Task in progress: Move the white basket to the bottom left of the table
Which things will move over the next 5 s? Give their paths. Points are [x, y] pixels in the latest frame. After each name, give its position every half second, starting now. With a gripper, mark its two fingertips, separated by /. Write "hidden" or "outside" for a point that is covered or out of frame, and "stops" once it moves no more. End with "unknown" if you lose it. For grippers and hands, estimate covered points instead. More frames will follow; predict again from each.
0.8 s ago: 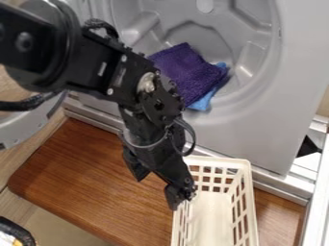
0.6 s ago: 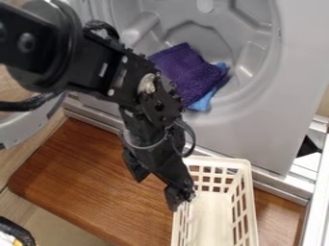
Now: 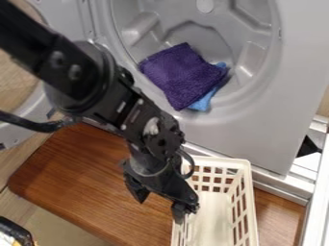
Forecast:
white plastic basket: [215, 213] [215, 213] [217, 221] [211, 226] [184, 209] [152, 192] [120, 178] [104, 173] [99, 174] [94, 176] [91, 178]
black robot gripper: [141, 203]/[178, 223] [162, 209]/[191, 222] [174, 213]/[190, 221] [173, 214]/[184, 221] [144, 195]/[155, 203] [113, 177]/[124, 185] [85, 163]/[96, 171] [70, 161]/[82, 169] [63, 165]/[85, 174] [60, 164]/[94, 175] [60, 155]/[96, 170]

